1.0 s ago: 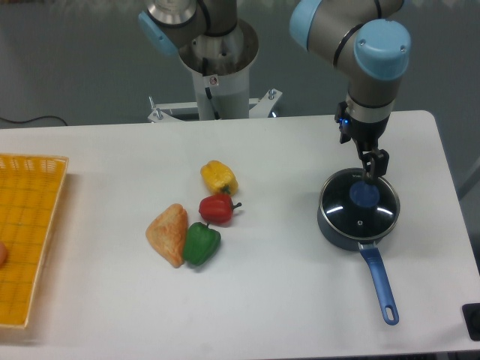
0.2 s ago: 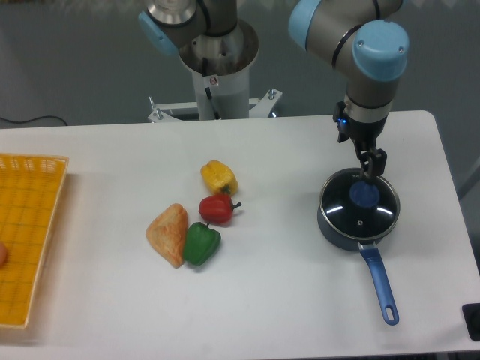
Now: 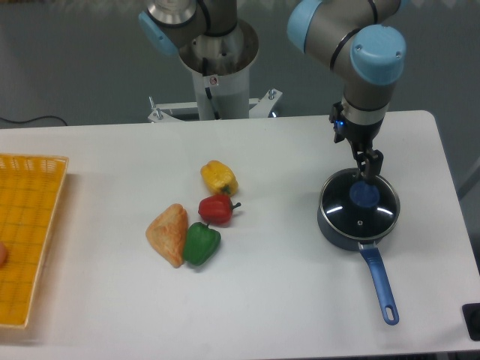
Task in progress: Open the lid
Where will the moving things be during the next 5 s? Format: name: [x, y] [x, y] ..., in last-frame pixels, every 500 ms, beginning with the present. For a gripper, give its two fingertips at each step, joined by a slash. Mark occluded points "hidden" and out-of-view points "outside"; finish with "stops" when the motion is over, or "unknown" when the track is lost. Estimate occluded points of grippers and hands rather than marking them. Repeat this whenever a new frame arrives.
gripper: [359, 175]/[338, 142] [356, 174]/[332, 143] [375, 179]/[341, 154] [402, 201]/[360, 185] [396, 207]/[355, 194] [393, 202]/[352, 188] [390, 203]/[349, 189] [390, 204]/[350, 190] [390, 205]/[349, 190] [388, 205]/[348, 190] [378, 203]/[348, 192]

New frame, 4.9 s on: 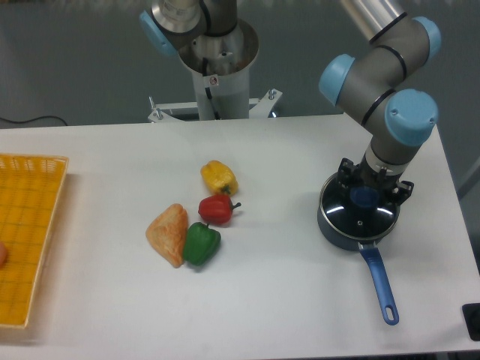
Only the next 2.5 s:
glass pot lid with blue knob: [360, 204] [359, 203] [359, 200] [349, 200] [329, 208] [311, 213]
gripper: [379, 204]/[348, 192] [374, 201]/[349, 191] [373, 198]/[351, 188] [364, 197]/[340, 186] [342, 206]/[319, 193] [321, 213]/[299, 199]

